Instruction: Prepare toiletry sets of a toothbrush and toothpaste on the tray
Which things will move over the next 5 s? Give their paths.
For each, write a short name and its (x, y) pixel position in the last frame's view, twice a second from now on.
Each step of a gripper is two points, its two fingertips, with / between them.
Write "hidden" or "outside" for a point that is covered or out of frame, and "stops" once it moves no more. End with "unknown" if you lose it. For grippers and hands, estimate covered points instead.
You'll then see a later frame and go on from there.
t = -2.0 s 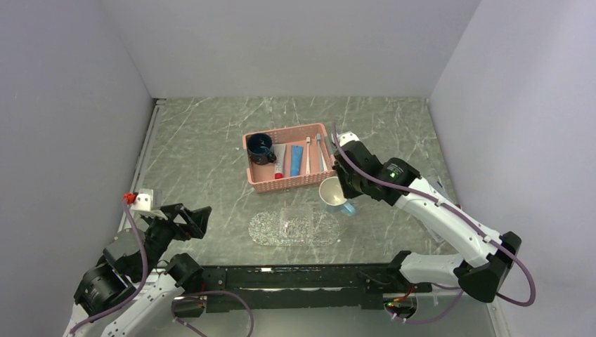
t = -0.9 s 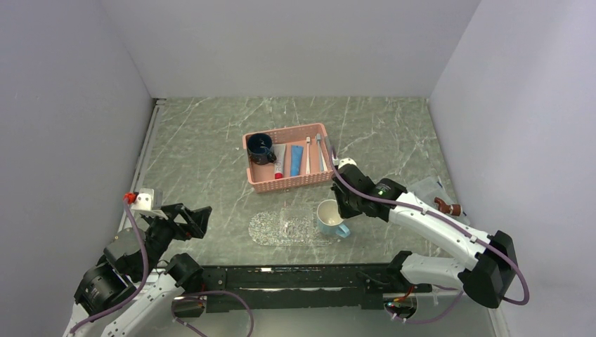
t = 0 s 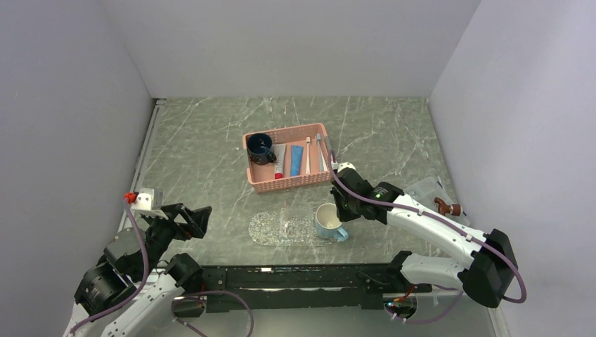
robot's left gripper: (182, 204)/(210, 206) (182, 204)/(210, 206) (182, 204)/(210, 206) (185, 203)/(212, 206) (195, 198)/(224, 201) (223, 174)/(251, 174) (243, 159)/(267, 149) (250, 165)/(265, 149) (254, 162)/(263, 147) (253, 163)/(260, 151) (257, 160)/(260, 154)
robot's right gripper: (339, 214)/(341, 213) (339, 214)/(340, 214) (337, 214)/(341, 213) (330, 206)/(339, 203) (332, 199)/(343, 196) (336, 198)/(347, 195) (340, 196)/(352, 193) (344, 201)/(356, 197) (348, 205)/(359, 201) stops

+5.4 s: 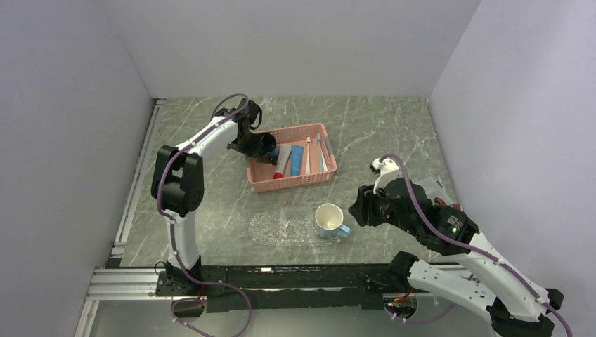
dark blue mug: (265, 147) (266, 142) (262, 125) (252, 143) (248, 182) (250, 210) (254, 218) (257, 220) stops
robot's left gripper: (260, 157)/(260, 156) (258, 149)/(259, 148) (251, 128)/(252, 127) (238, 142)/(239, 141) (234, 180)/(236, 181) (236, 209)/(237, 209) (244, 212)/(245, 213) (246, 216)/(247, 217) (248, 217)/(249, 217) (248, 217)/(250, 217) (249, 214)/(254, 216)
robot's right gripper: (350, 209)/(362, 204) (350, 207)/(362, 203) (349, 208)/(361, 204) (345, 207)/(357, 203) (342, 207)/(354, 203) (341, 210)/(353, 206) (340, 210)/(352, 207) stops

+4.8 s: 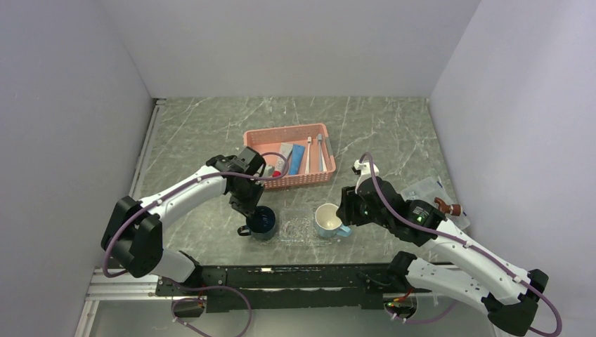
robot's left gripper: (249, 216)/(252, 217) (251, 208)/(257, 211) (244, 187)/(255, 192) (232, 185)/(246, 192) (220, 195)/(238, 204) (217, 196)/(242, 208) (217, 196)/(242, 208) (217, 196)/(242, 208) (217, 196)/(242, 208) stops
robot's right gripper: (338, 212)/(350, 209) (337, 213)/(350, 209) (330, 202)/(345, 198) (309, 182)/(325, 177) (287, 156)/(303, 153) (286, 159)/(302, 158) (290, 158)/(306, 159) (291, 161)/(305, 163) (294, 158)/(302, 160) (295, 157)/(301, 158) (295, 133)/(301, 134)

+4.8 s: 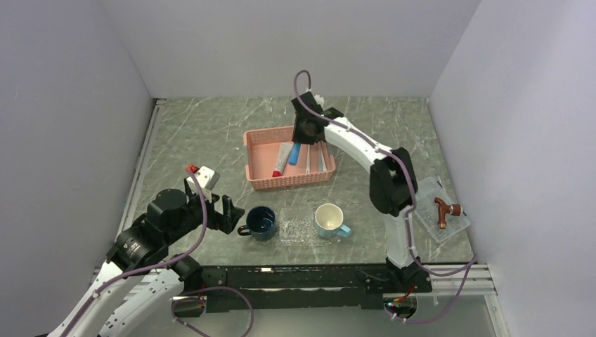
blue toothpaste tube: (296, 149) (292, 154) (286, 164) (277, 177) (271, 185) (271, 185) (271, 188) (268, 199) (265, 211) (274, 224) (281, 227)
robot's left gripper: (219, 197)/(244, 210) (233, 197)/(254, 213) (252, 187)/(267, 203) (269, 186)/(277, 201) (276, 194)/(278, 206) (276, 200)/(276, 205) (276, 203)/(277, 208) (266, 209)/(269, 215) (257, 227)/(261, 233) (261, 243)/(265, 251) (264, 240)/(269, 249)
robot's right gripper: (296, 141)/(301, 142) (290, 139)/(295, 139) (281, 156)/(285, 155) (270, 172)/(272, 170) (267, 175)/(269, 173) (266, 177)/(268, 174) (268, 179)/(274, 171) (280, 182)/(293, 174) (285, 191)/(300, 185) (282, 203)/(297, 198) (282, 227)/(295, 224)

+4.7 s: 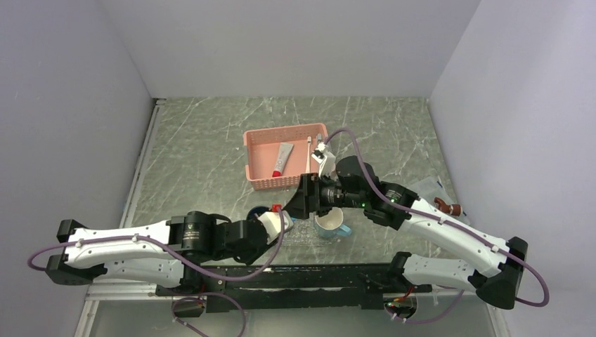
blue toothpaste tube: (279, 229) (283, 226) (286, 224) (287, 224) (289, 223) (291, 220) (292, 218) (300, 199) (303, 197) (302, 200) (303, 205)
robot's left gripper: (261, 240)/(265, 249) (264, 241)/(269, 250) (265, 242)/(270, 251) (265, 243)/(270, 252) (265, 242)/(269, 252) (265, 238)/(274, 257) (257, 228)/(272, 256) (242, 219)/(262, 245) (232, 209)/(255, 229) (218, 201)/(246, 214) (214, 196)/(242, 204)
robot's right gripper: (281, 212)/(295, 208) (282, 232)/(292, 230) (283, 232)/(290, 231) (286, 227)/(290, 227) (287, 227)/(288, 226) (291, 225)/(291, 225) (299, 210)/(299, 210) (307, 191)/(307, 190) (304, 191)/(304, 190) (301, 195)/(302, 195) (302, 201)/(303, 201)

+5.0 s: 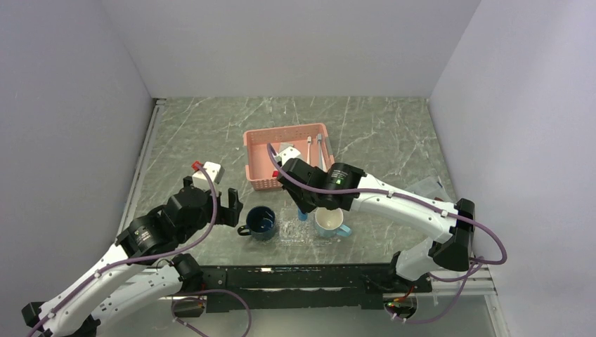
robot's right gripper: (302, 201)/(303, 201) (301, 203)/(302, 203) (302, 207)/(303, 207) (303, 209)/(304, 208) (303, 211)/(304, 210) (304, 212)/(304, 211) (300, 213)/(307, 209) (289, 196)/(303, 189) (282, 165)/(297, 161) (274, 161)/(290, 160) (277, 159)/(293, 160)

